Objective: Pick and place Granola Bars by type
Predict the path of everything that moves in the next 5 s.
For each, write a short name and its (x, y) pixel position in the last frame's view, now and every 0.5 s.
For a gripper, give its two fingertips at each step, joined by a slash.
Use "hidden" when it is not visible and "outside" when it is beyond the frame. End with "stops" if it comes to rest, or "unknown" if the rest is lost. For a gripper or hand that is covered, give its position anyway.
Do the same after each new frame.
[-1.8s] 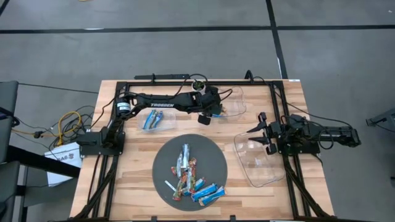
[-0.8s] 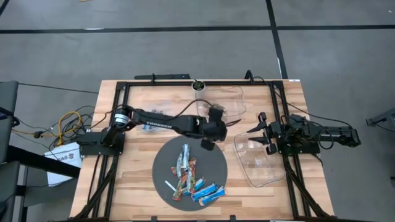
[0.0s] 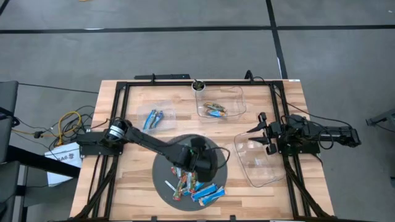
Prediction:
green and silver granola bar: hidden hidden hidden hidden (186, 157) (188, 146) hidden hidden hidden (215, 107) (215, 107)
robot's left gripper: (209, 152)/(211, 160) (189, 150)/(195, 155) (182, 151)/(188, 154) (184, 153)/(190, 156) (186, 155)/(189, 157) (195, 146)/(196, 147) (205, 118)/(206, 119) (212, 103)/(212, 104) (216, 105)/(216, 106) (217, 105)/(216, 106) (216, 102)/(214, 105)

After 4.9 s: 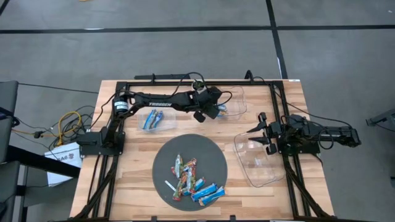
robot's left gripper: (217, 103)/(215, 105) (216, 101)/(213, 106) (216, 98)/(212, 104) (213, 111)/(212, 120) (199, 143)/(201, 153) (179, 159)/(185, 166) (173, 161)/(180, 165) (176, 160)/(183, 164) (174, 162)/(182, 165) (177, 163)/(182, 166) (187, 159)/(190, 160)

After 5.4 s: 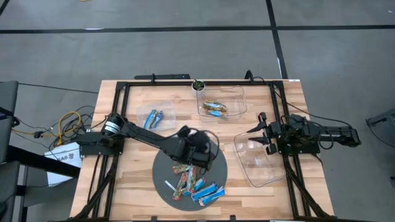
robot's left gripper: (201, 137)/(204, 140) (204, 110)/(206, 113) (203, 101)/(204, 104) (219, 103)/(219, 107) (219, 107)/(217, 110) (217, 103)/(216, 105) (217, 103)/(215, 106) (217, 103)/(216, 106) (219, 103)/(217, 107) (220, 94)/(217, 105) (221, 97)/(218, 108)

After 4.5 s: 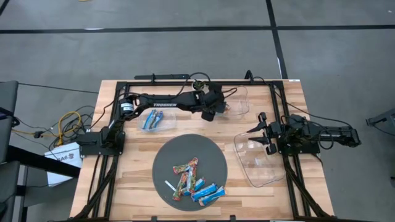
robot's left gripper: (220, 94)/(217, 105) (221, 97)/(218, 108) (223, 102)/(221, 113) (225, 116)/(222, 128) (212, 119)/(211, 132) (205, 128)/(204, 141) (200, 137)/(201, 150) (194, 150)/(197, 162) (193, 166)/(194, 180) (192, 187)/(189, 202) (204, 184)/(203, 199)

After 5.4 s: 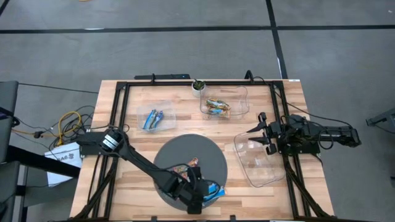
blue granola bar: (204, 192) (204, 192) (203, 192) (202, 193) (202, 194) (203, 193) (205, 181) (207, 169) (204, 158) (183, 136) (160, 115)
robot's left gripper: (206, 183)/(206, 198) (207, 185)/(208, 199) (203, 186)/(203, 201) (202, 193)/(201, 202) (202, 194)/(202, 198) (203, 195)/(203, 196) (209, 184)/(210, 184) (213, 166)/(213, 166) (204, 160)/(204, 160) (184, 138)/(184, 138) (161, 118)/(161, 118)

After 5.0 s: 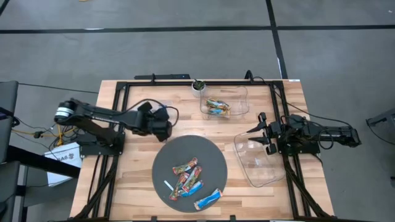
blue granola bar: (160, 115) (155, 115) (155, 116) (156, 117) hidden (152, 118) stops
robot's left gripper: (161, 118)/(161, 118) (157, 116)/(157, 116) (157, 116)/(158, 118) (157, 112)/(161, 117) (167, 114)/(170, 120) (175, 150)/(175, 158) (180, 172)/(179, 179) (190, 186)/(189, 194) (203, 199)/(203, 207) (206, 192)/(207, 201) (208, 195)/(209, 203)

